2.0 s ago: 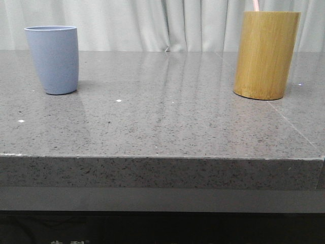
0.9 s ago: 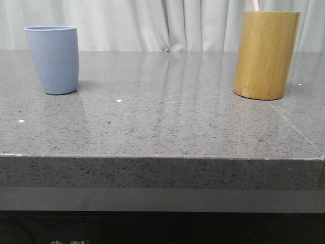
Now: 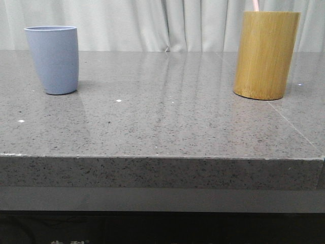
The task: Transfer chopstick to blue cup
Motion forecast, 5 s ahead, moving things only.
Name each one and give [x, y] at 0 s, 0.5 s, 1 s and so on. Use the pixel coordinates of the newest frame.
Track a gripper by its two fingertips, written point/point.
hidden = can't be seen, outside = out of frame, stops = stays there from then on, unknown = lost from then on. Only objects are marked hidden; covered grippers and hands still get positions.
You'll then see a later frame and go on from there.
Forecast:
blue cup: [54, 60] [54, 60] [54, 60] [54, 60] [54, 60] [54, 60] [54, 60] [54, 60] [58, 57] [105, 31] [180, 37]
left gripper: outside outside outside outside outside outside [3, 7]/[53, 6] [17, 31]/[58, 30] [34, 43]/[48, 41] [79, 17]/[89, 14] [155, 30]/[165, 27]

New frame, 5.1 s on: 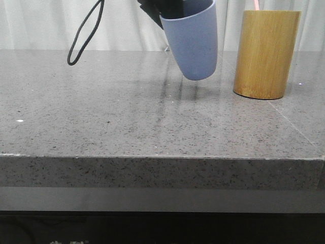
blue cup: [192, 39] [196, 44] [197, 57] stops
left gripper: [168, 33]/[178, 30] [170, 36]/[186, 34] [169, 44]/[193, 43] outside outside outside outside outside outside outside outside
right gripper: outside outside outside outside outside outside outside outside outside [219, 2]/[260, 2] [236, 4]/[247, 1]

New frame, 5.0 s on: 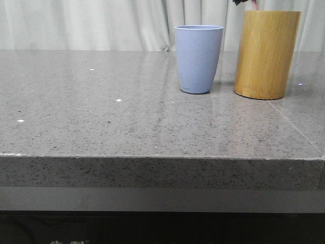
pink chopstick: [259, 30] [264, 9] [239, 8] [208, 12] [197, 26] [192, 28] stops

